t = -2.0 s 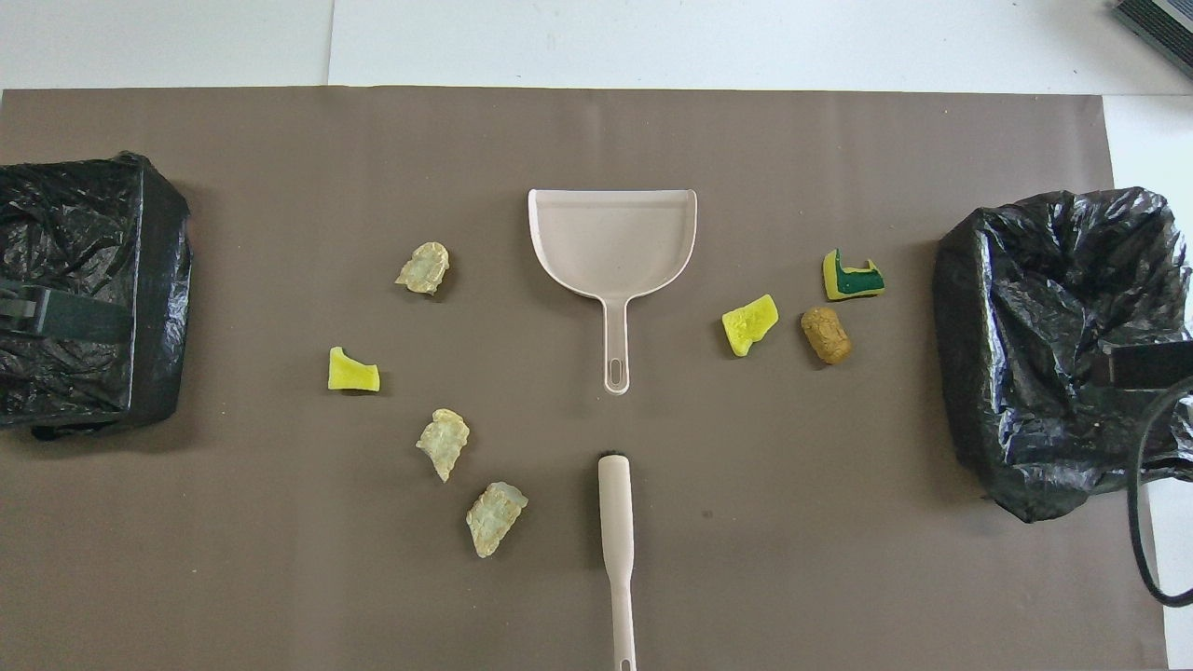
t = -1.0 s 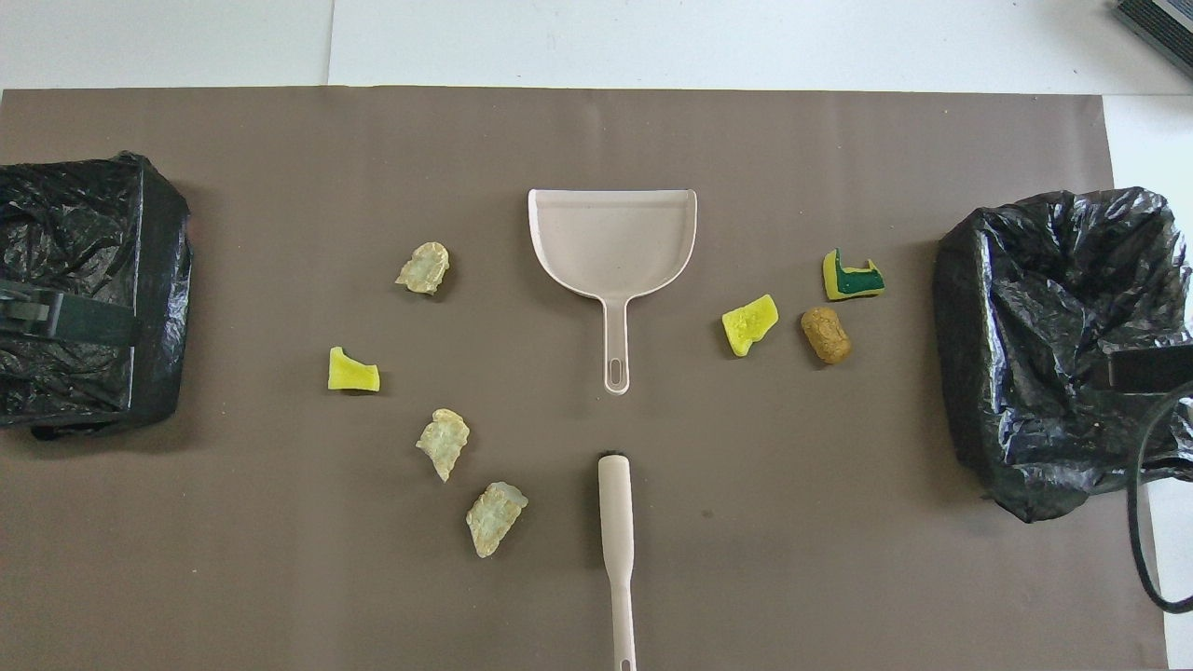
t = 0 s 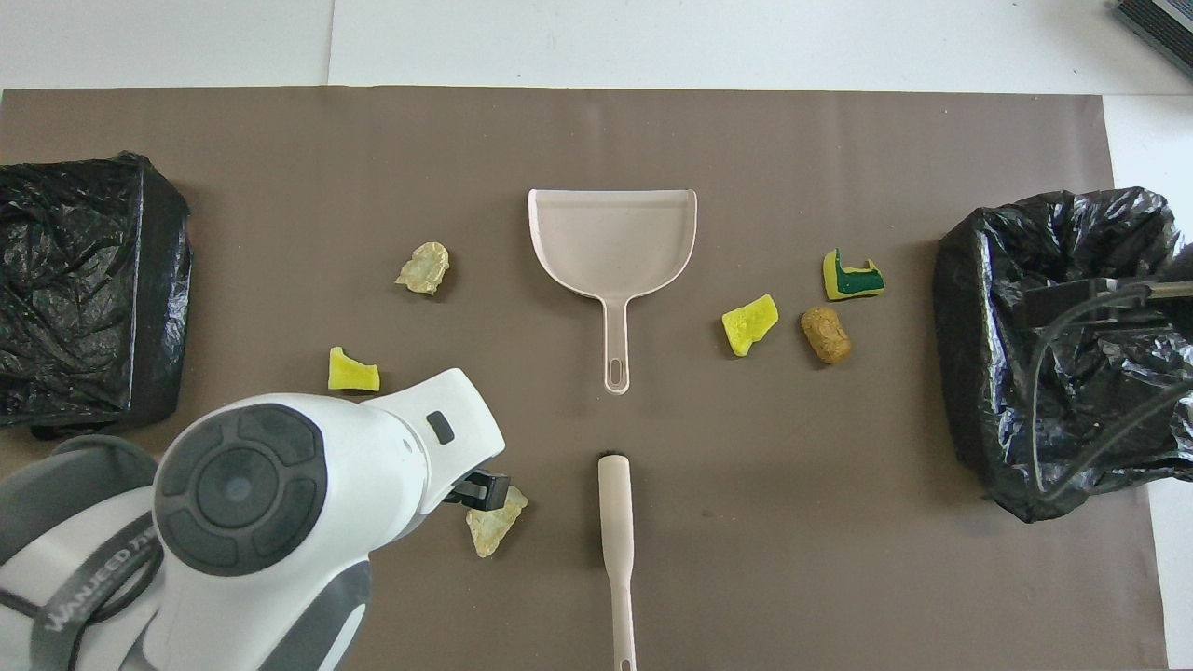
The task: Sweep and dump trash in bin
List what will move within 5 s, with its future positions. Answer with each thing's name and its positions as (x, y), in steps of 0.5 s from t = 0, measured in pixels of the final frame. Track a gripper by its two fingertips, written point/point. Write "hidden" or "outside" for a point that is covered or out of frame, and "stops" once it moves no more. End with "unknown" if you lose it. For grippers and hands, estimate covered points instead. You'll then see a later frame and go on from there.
beige hand brush: (617, 555) (617, 555) (617, 555) (617, 555) (628, 557) (583, 529) (536, 499) (452, 430) (358, 372) (255, 332) (241, 332)
robot's left gripper: (481, 482)/(393, 462) (572, 565)/(493, 548) (644, 624)/(570, 614) (654, 628)/(591, 621) (631, 621)/(607, 618) (609, 609)/(589, 607) (537, 558)/(516, 557) (459, 489)/(438, 488) (357, 427)/(336, 425) (243, 386)/(223, 382) (224, 387)/(204, 382)
robot's right gripper: (1119, 311)/(1015, 312) (966, 271)/(878, 265) (796, 295)/(719, 281) (770, 306)/(696, 293) (767, 308)/(693, 294) (723, 319)/(652, 302) (672, 314)/(602, 302) (663, 328)/(593, 321) (653, 341)/(587, 340) (632, 348)/(609, 349) (662, 333)/(639, 343)

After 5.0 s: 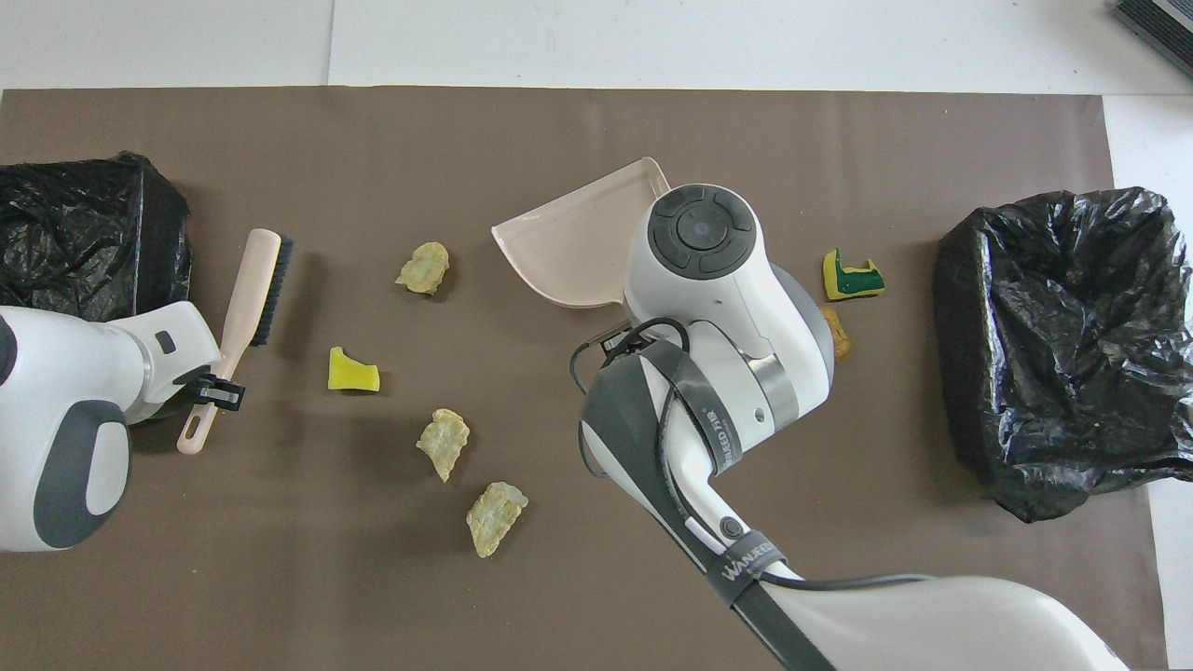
beige dustpan: (596, 250) (610, 290) (623, 329) (636, 369) (622, 374) stops
beige hand brush: (241, 332) (282, 349) (323, 365) (364, 382) (427, 392) (388, 343) (347, 309) (413, 339) (489, 375) (530, 382) (482, 387)
rounded bread piece: (423, 268) (423, 268) (423, 268) (423, 268) (423, 268) (423, 268) (428, 271) (478, 301) (553, 358) (585, 390) (586, 392)
pointed bread piece: (442, 442) (442, 442) (442, 442) (442, 442) (461, 458) (450, 440) (451, 442) (457, 443) (470, 447) hidden (475, 449)
small yellow sponge piece: (351, 371) (367, 378) (383, 386) (399, 393) (457, 407) (447, 398) (447, 401) (447, 401) hidden hidden (507, 440)
robot's left gripper: (224, 387)/(204, 382) (232, 396)/(212, 390) (285, 415)/(266, 409) (353, 434)/(334, 428) (420, 447)/(400, 441) (375, 394)/(354, 390) (325, 360)/(306, 353) (386, 389)/(371, 378) (465, 439)/(450, 426) (503, 440)/(487, 429) (460, 452)/(440, 445)
robot's right gripper: (664, 333)/(641, 343) (729, 344)/(714, 367) (754, 397)/(743, 421) (746, 401)/(736, 425) (727, 400)/(719, 423) stops

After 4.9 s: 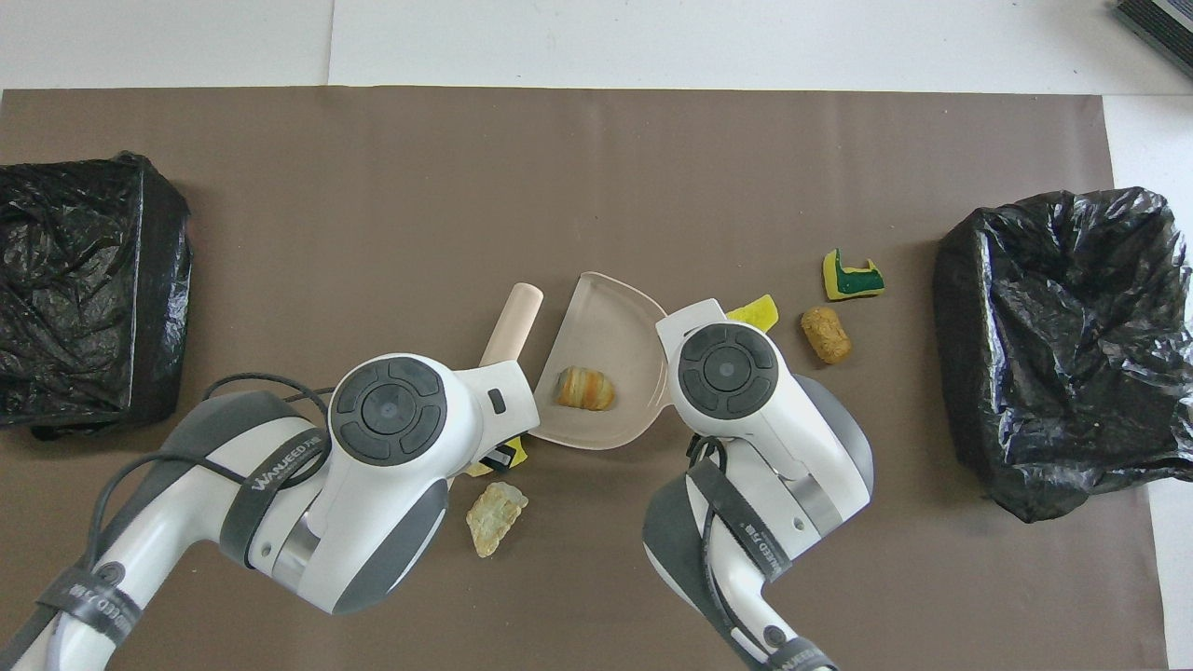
beige dustpan: (617, 369) (631, 387) (617, 439) (621, 457) stops
beige hand brush: (490, 378) (419, 453) (399, 508) (445, 507) (488, 495) (538, 491) (483, 536) (464, 578) (520, 550) (556, 536) (522, 510)
rounded bread piece: (583, 390) (601, 411) (589, 458) (596, 477) (600, 481) (615, 490) (619, 492) (619, 492) (625, 493) stops
pointed bread piece: (475, 449) (472, 447) (468, 446) (475, 445) (512, 433) (562, 420) (574, 417) (574, 417) (582, 409) stops
wedge-shaped bread piece: (494, 516) (494, 516) (494, 516) (498, 517) (509, 518) (510, 517) (509, 516) (509, 516) (559, 481) (592, 463) (595, 462)
small yellow sponge piece: (507, 440) (507, 438) (507, 438) (512, 440) (550, 448) (600, 443) (611, 442) (611, 442) (622, 433) (628, 422) (628, 419)
robot's left gripper: (468, 443)/(449, 435) (418, 509)/(396, 508) (412, 563)/(390, 567) (466, 553)/(446, 558) (512, 546)/(493, 551) (574, 536)/(554, 539) (503, 589)/(482, 595) (485, 631)/(465, 641) (551, 588)/(532, 596) (588, 582)/(568, 585) (528, 558)/(507, 560)
robot's right gripper: (721, 396)/(713, 419) (743, 392)/(740, 417) (722, 428)/(722, 453) (730, 441)/(731, 467) stops

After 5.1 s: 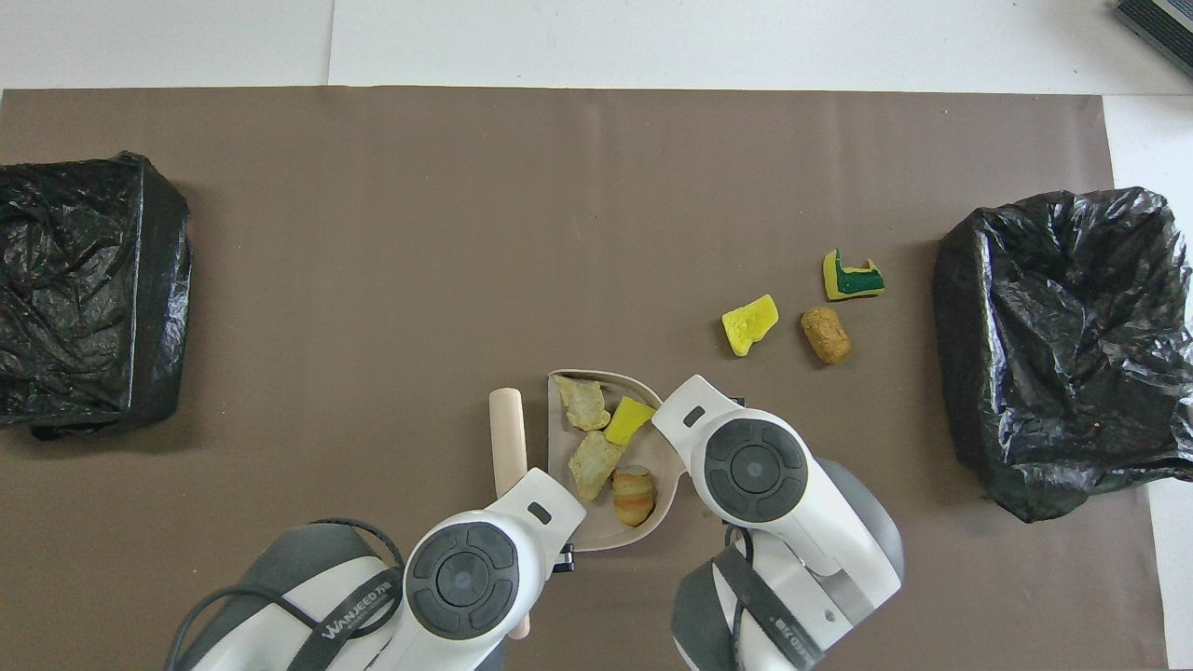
beige dustpan: (621, 458) (663, 439) (814, 359) (964, 320) (1092, 321) (1162, 355) (1171, 370) (1172, 369) (1174, 371) (1178, 369) (1176, 355)
beige hand brush: (513, 503) (514, 525) (558, 581) (577, 606) stops
rounded bread piece: (634, 496) (673, 480) (809, 411) (948, 375) (1085, 377) (1140, 413) (1118, 434) (1105, 433) stops
pointed bread piece: (582, 403) (628, 378) (785, 292) (938, 248) (1069, 252) (1113, 292) (1103, 313) (1104, 315) (1054, 339) (1014, 354) (1014, 354)
wedge-shaped bread piece: (595, 462) (636, 441) (780, 361) (923, 319) (1055, 325) (1112, 364) (1101, 388) (1095, 390) (1084, 393) (1083, 389) (1092, 384)
small yellow sponge piece: (628, 419) (676, 400) (833, 325) (985, 288) (1120, 287) (1169, 315) (1166, 328) (1168, 326) (1120, 328) (1073, 324) (1064, 322)
robot's left gripper: (525, 556)/(504, 558) (527, 575)/(505, 578) (577, 655)/(557, 657) outside (602, 666)/outside (592, 537)/(512, 538) (424, 378)/(326, 374) (213, 325)/(95, 314) (195, 293)/(75, 282) (132, 290)/(8, 288) (91, 286)/outside
robot's right gripper: (728, 445)/(729, 470) (776, 440)/(774, 466) (922, 386)/(914, 414) (1123, 360)/(1111, 388) outside outside outside outside outside outside outside

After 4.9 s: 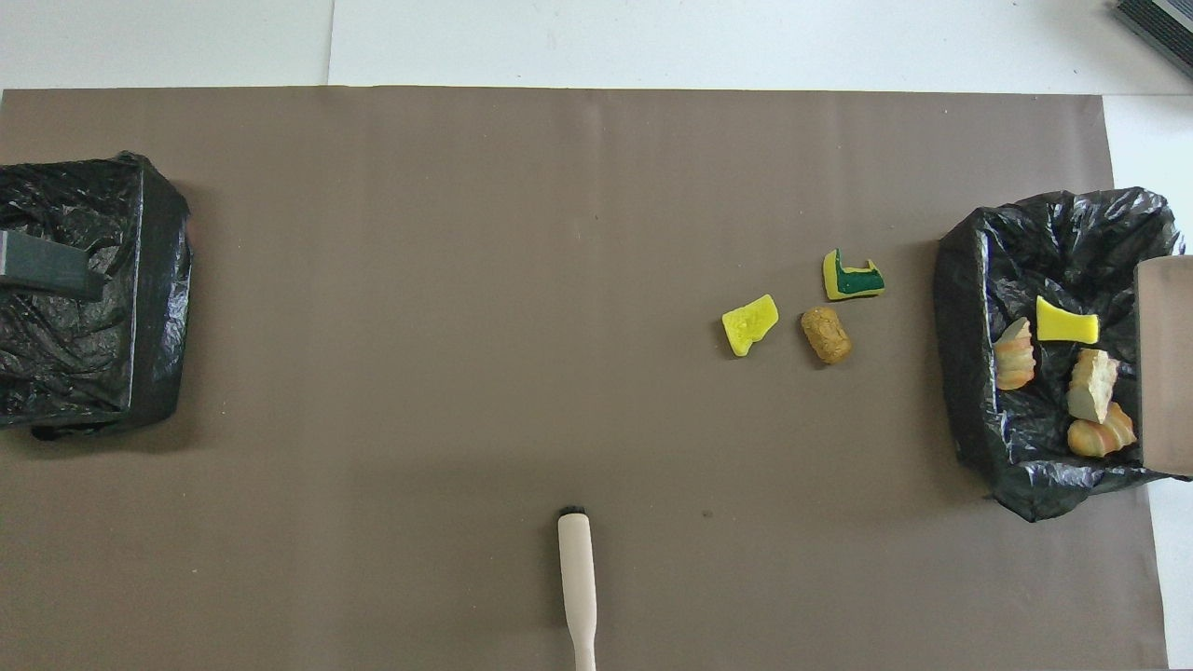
beige dustpan: (1182, 367) (1153, 321) (1047, 268) (821, 254) (664, 261) (564, 259) (534, 265) stops
robot's left gripper: (90, 286)/outside (92, 286)/outside (92, 286)/outside (92, 286)/outside (92, 286)/outside (98, 290)/outside (110, 295)/outside (113, 261)/outside (282, 210)/(182, 201) (431, 228)/(346, 214) (541, 276)/(469, 268)
robot's right gripper: outside outside (1179, 349)/(1154, 371) (892, 362)/(864, 371) (693, 357)/(667, 359) (573, 352)/(548, 353) (576, 350)/(529, 353) (634, 374)/(557, 376) (653, 501)/(574, 512) (652, 610)/(575, 629) (626, 657)/outside

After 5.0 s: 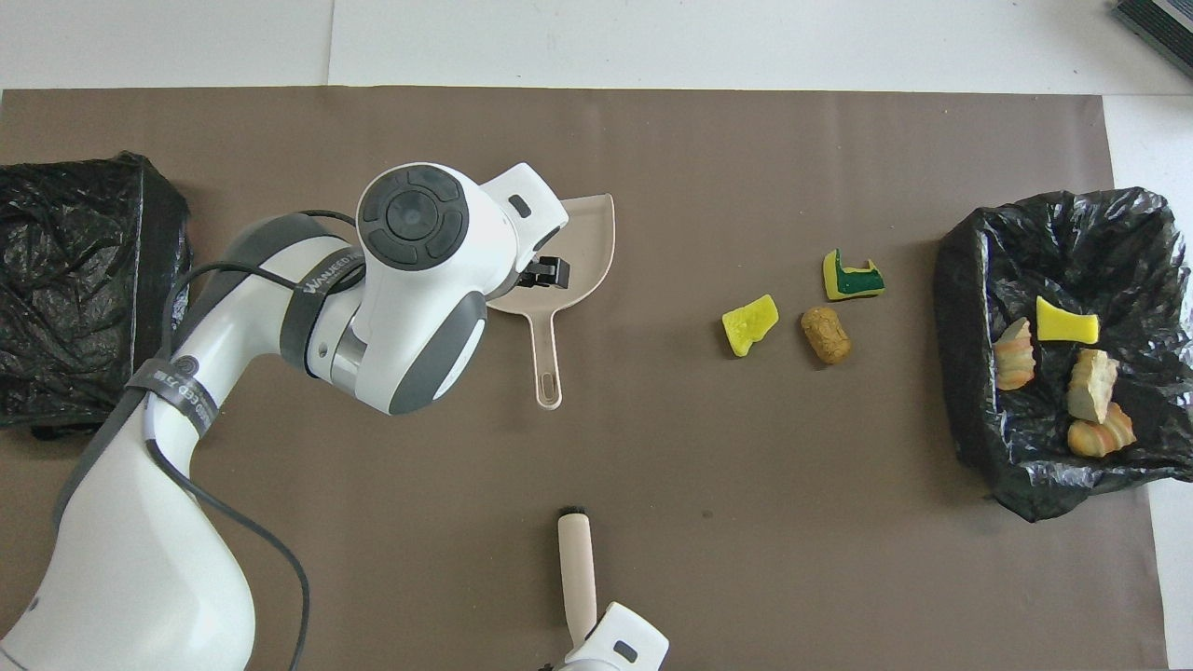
beige dustpan: (533, 267) (533, 267) (533, 267) (535, 267) (546, 265) (532, 251) (541, 278) (554, 306) (575, 339) stops
beige hand brush: (578, 608) (578, 608) (578, 608) (578, 604) (596, 584) (644, 544) (750, 458) (850, 374) (894, 315) (875, 324) (813, 344)
green and yellow sponge piece: (852, 278) (852, 278) (852, 278) (852, 278) (852, 278) (852, 278) (852, 278) (852, 278) (852, 278) (836, 284) (779, 298)
brown nugget: (826, 335) (826, 335) (826, 335) (826, 335) (826, 335) (826, 335) (826, 335) (826, 335) (826, 335) (826, 335) (781, 351)
robot's left gripper: (542, 278)/(470, 270) (550, 318)/(482, 311) (565, 335)/(498, 327) (556, 349)/(514, 343) (539, 352)/(516, 349) (496, 336)/(474, 326) (478, 350)/(462, 332) (472, 359)/(460, 338) (495, 393)/(486, 370) (485, 391)/(476, 369) (484, 391)/(475, 369)
robot's right gripper: (626, 658)/outside (622, 669)/outside outside (600, 668)/outside (615, 644)/(596, 648) (665, 607)/(646, 611) (778, 509)/(757, 512) (879, 418)/(859, 422) (940, 345)/(920, 351) (907, 364)/(888, 370) (838, 384)/(820, 390)

